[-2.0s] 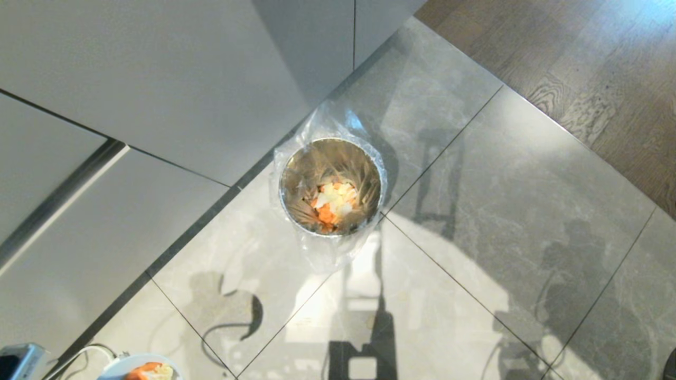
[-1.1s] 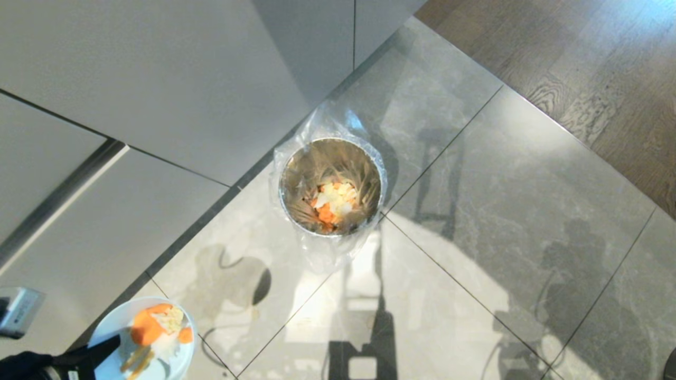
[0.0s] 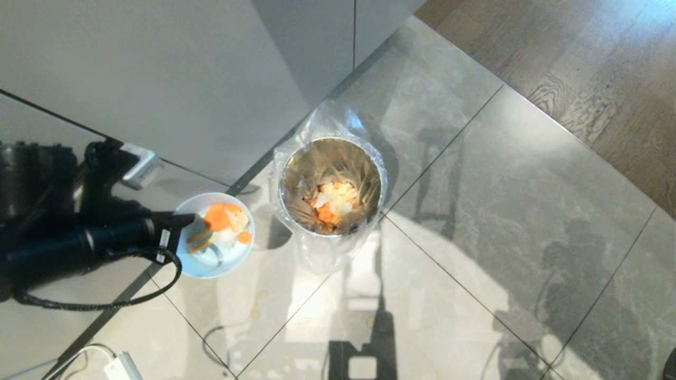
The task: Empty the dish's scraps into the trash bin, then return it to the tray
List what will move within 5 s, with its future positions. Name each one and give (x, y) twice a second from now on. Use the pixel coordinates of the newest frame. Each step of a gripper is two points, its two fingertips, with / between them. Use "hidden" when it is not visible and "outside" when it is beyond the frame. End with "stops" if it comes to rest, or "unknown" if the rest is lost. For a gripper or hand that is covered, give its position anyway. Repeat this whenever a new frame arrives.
light blue bowl: (212, 235) (244, 206) (260, 195) (275, 185) (289, 176) (291, 178) (294, 179) (303, 169) (312, 158) hidden (315, 140)
orange and white food scraps: (220, 226) (252, 199) (269, 188) (284, 178) (297, 169) (301, 173) (305, 177) (315, 173) (324, 169) hidden hidden
robot's left gripper: (193, 219)/(195, 219) (227, 190)/(228, 190) (236, 176)/(238, 177) (250, 170)/(252, 172) (272, 148)/(273, 149) (289, 151)/(289, 153) (293, 149)/(294, 151) (306, 119)/(306, 121) (328, 127)/(328, 129) (342, 99)/(341, 101) (355, 126)/(354, 128)

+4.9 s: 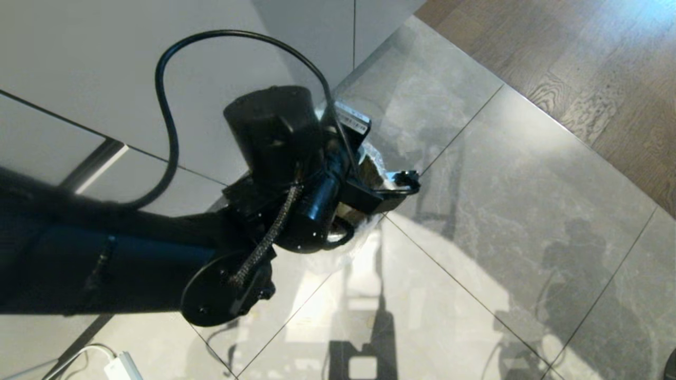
light blue bowl: (316, 138) (313, 145) (311, 152) (313, 160) (329, 142) (333, 162) (320, 127) (307, 92) (309, 83) (306, 87) (270, 147)
robot's left gripper: (353, 122)/(352, 124) (351, 126)/(350, 128) (343, 140)/(342, 141) (350, 140)/(349, 141) (358, 125)/(357, 127) (360, 149)/(359, 150) (346, 116)/(345, 117) (345, 75)/(343, 77) (347, 66)/(346, 68) (346, 70)/(345, 71) (296, 127)/(296, 129)

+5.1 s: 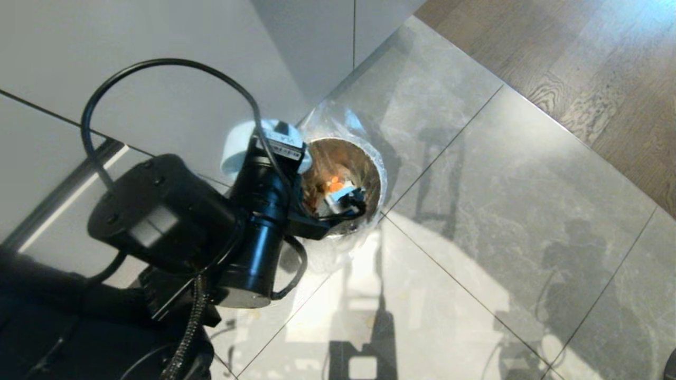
light blue bowl: (265, 155) (225, 164) (209, 189) (201, 226) (177, 282) (147, 334) (110, 363) (104, 375) (100, 377) (91, 377) (91, 377)
robot's left gripper: (288, 129)/(288, 131) (236, 134)/(236, 136) (214, 152)/(214, 154) (202, 198)/(203, 200) (160, 262)/(162, 264) (121, 306)/(124, 307) (65, 360)/(69, 360) outside outside outside outside

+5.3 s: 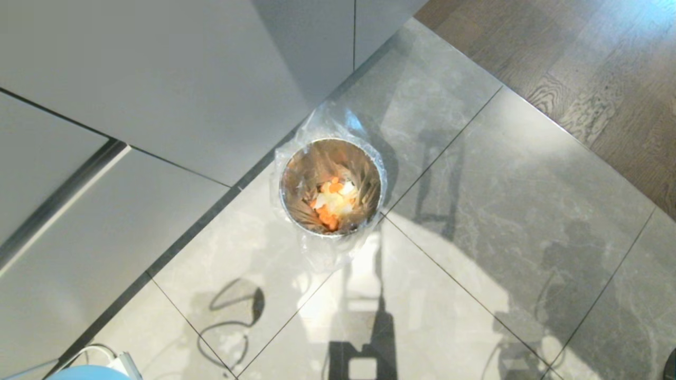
orange and white food scraps: (337, 191) (337, 196) (338, 202) (338, 216) (338, 231) (338, 246) (338, 261) (338, 276) (338, 289) stops

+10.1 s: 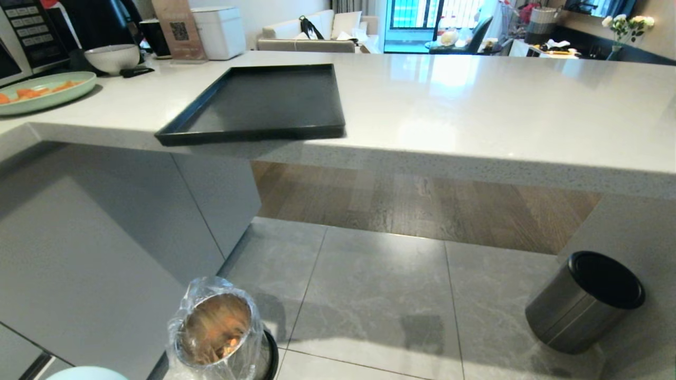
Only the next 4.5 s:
orange and white food scraps: (230, 347) (244, 347) (246, 344) (248, 342) (250, 344) (255, 353) (259, 361) (266, 368) (270, 371) (272, 373)

